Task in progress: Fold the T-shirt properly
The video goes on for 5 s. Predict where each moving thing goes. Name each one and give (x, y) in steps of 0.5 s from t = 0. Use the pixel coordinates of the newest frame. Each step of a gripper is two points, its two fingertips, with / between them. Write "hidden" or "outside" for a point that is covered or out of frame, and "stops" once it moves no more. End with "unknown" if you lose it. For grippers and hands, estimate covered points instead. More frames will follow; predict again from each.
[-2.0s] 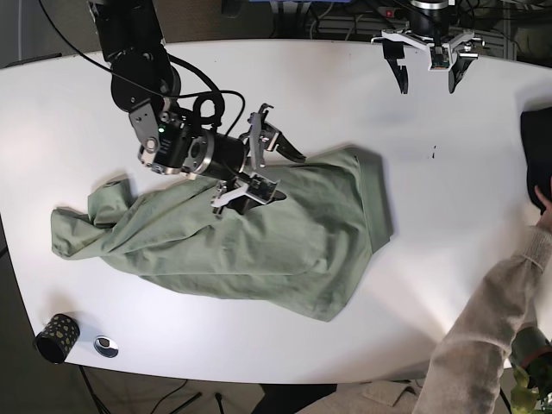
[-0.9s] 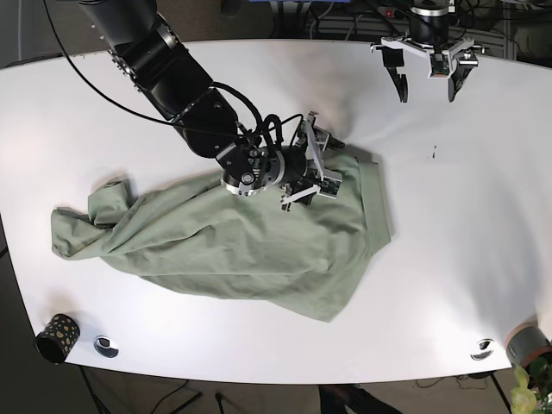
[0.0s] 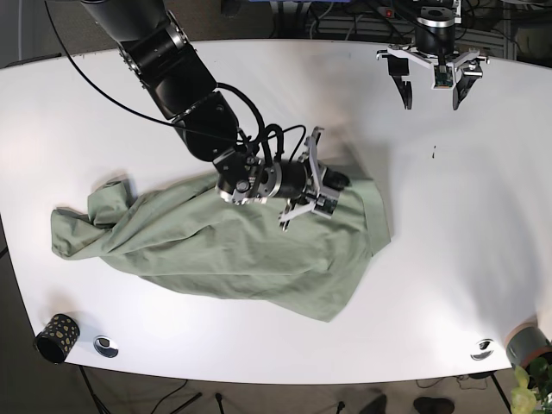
green T-shirt: (248, 239) (229, 256) (280, 309) (313, 317) (323, 315) (321, 315) (313, 315) (306, 316) (294, 317) (291, 300) (323, 285)
robot's left gripper: (452, 103)/(410, 101) (445, 121)/(403, 119) (427, 137)/(384, 134) (392, 154)/(349, 145) (361, 195)/(318, 183) (313, 223)/(277, 203) (285, 241)/(253, 221) (270, 231)/(242, 210) (290, 226)/(288, 225) (383, 233)/(381, 232) (475, 276)/(472, 276)
robot's right gripper: (339, 182)/(339, 183) (325, 316)/(324, 318) outside outside outside outside outside outside outside outside outside

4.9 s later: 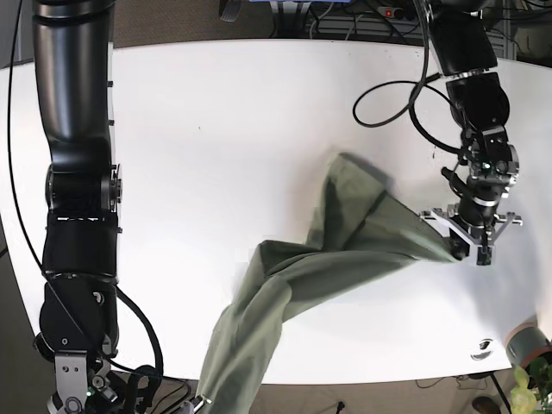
green T-shirt: (315, 276) (354, 323) (362, 349) (326, 274) (320, 220) (319, 201) (317, 194) (315, 188) stops
robot's left gripper: (461, 260)/(458, 260) (533, 355)/(530, 355) outside/(549, 356) (538, 273)/(535, 273) (519, 204)/(516, 204) (511, 160)/(509, 160) stops
robot's right gripper: outside outside outside (130, 337)/(129, 337) (134, 220)/(133, 221) (143, 156)/(142, 156) (167, 144)/(128, 147) (184, 215)/(143, 224) (207, 249)/(173, 254) (242, 240)/(209, 248) (248, 245)/(233, 248)

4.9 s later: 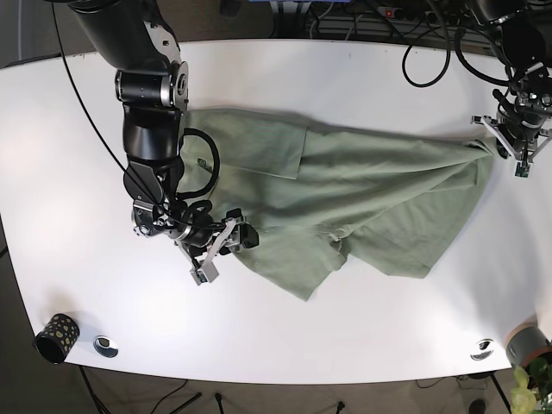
green T-shirt: (315, 188) (315, 188) (295, 217) (296, 277) (322, 351) (295, 336) (295, 292) (298, 246) (302, 219) (302, 224) (302, 231)
robot's left gripper: (509, 157)/(506, 157) (510, 165)/(508, 165) (490, 225)/(488, 225) (479, 328)/(477, 327) outside (501, 401)/(498, 400) (474, 277)/(471, 276) (487, 182)/(485, 181) (491, 180)/(488, 179) (476, 216)/(474, 215) (471, 227)/(469, 226)
robot's right gripper: (251, 243)/(229, 248) (238, 241)/(237, 242) (189, 281)/(187, 282) (151, 368)/(150, 368) outside outside (117, 295)/(115, 296) (141, 185)/(140, 186) (149, 166)/(148, 166) (153, 205)/(152, 205) (146, 220)/(145, 220)

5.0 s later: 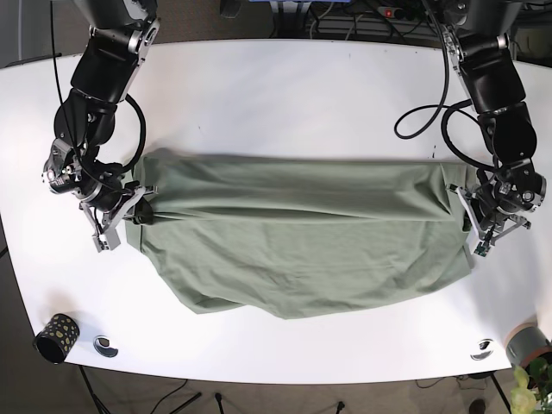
green T-shirt: (302, 231) (302, 231) (302, 231) (302, 231) (302, 230) (305, 216) (312, 191) (317, 178) (322, 165) (332, 160) (332, 160)
robot's left gripper: (471, 227)/(469, 226) (475, 232)/(463, 226) (489, 247)/(466, 238) (486, 218)/(464, 209) (463, 198)/(451, 193) (475, 171)/(475, 171) (498, 131)/(497, 131) (527, 111)/(520, 109) (542, 162)/(524, 156) (531, 194)/(513, 187) (533, 194)/(515, 187)
robot's right gripper: (146, 220)/(145, 220) (148, 218)/(118, 224) (148, 178)/(117, 187) (157, 175)/(129, 180) (147, 174)/(144, 175) (141, 170)/(140, 170) (140, 122)/(139, 122) (146, 112)/(134, 118) (154, 153)/(118, 168) (162, 211)/(133, 220) (198, 254)/(171, 261)

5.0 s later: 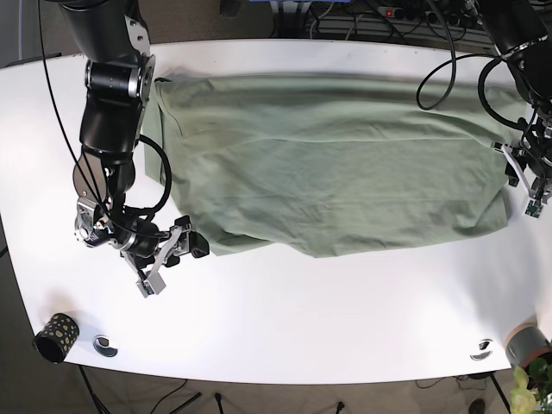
green T-shirt: (332, 160) (332, 160) (332, 160) (332, 160) (332, 160) (332, 160) (333, 174) (334, 186) (330, 175) (330, 156) (329, 153)
robot's left gripper: (533, 194)/(515, 187) (533, 194)/(515, 187) (535, 195)/(518, 187) (546, 224)/(524, 228) (534, 221)/(504, 230) (512, 221)/(487, 229) (508, 235)/(507, 235) (520, 261)/(519, 261) (518, 230)/(517, 230) (515, 193)/(514, 193) (519, 167)/(512, 164)
robot's right gripper: (198, 254)/(171, 261) (223, 251)/(198, 256) (230, 245)/(213, 248) (233, 245)/(232, 246) (233, 245)/(232, 246) (232, 245)/(231, 246) (235, 267)/(234, 267) (219, 271)/(218, 272) (198, 245)/(196, 246) (205, 187)/(204, 188) (198, 154)/(172, 168)

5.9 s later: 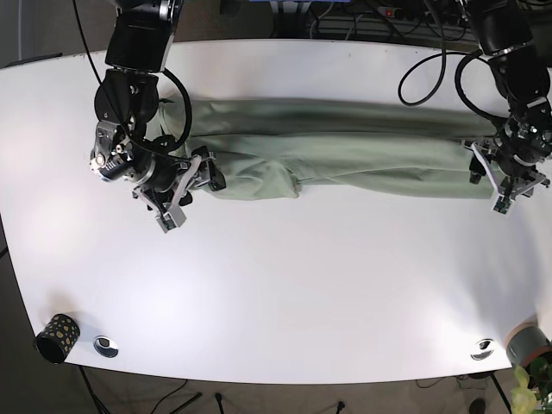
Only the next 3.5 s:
robot's left gripper: (501, 193)/(477, 183) (504, 158)/(481, 148) (502, 155)/(480, 145) (502, 156)/(480, 146) (501, 158)/(479, 148) (501, 183)/(478, 173) (543, 173)/(512, 172) (529, 147)/(502, 150)
robot's right gripper: (216, 189)/(187, 200) (231, 188)/(204, 197) (213, 194)/(212, 195) (184, 182)/(184, 182) (170, 165)/(154, 170) (223, 149)/(194, 165) (236, 137)/(213, 149) (237, 138)/(214, 151)

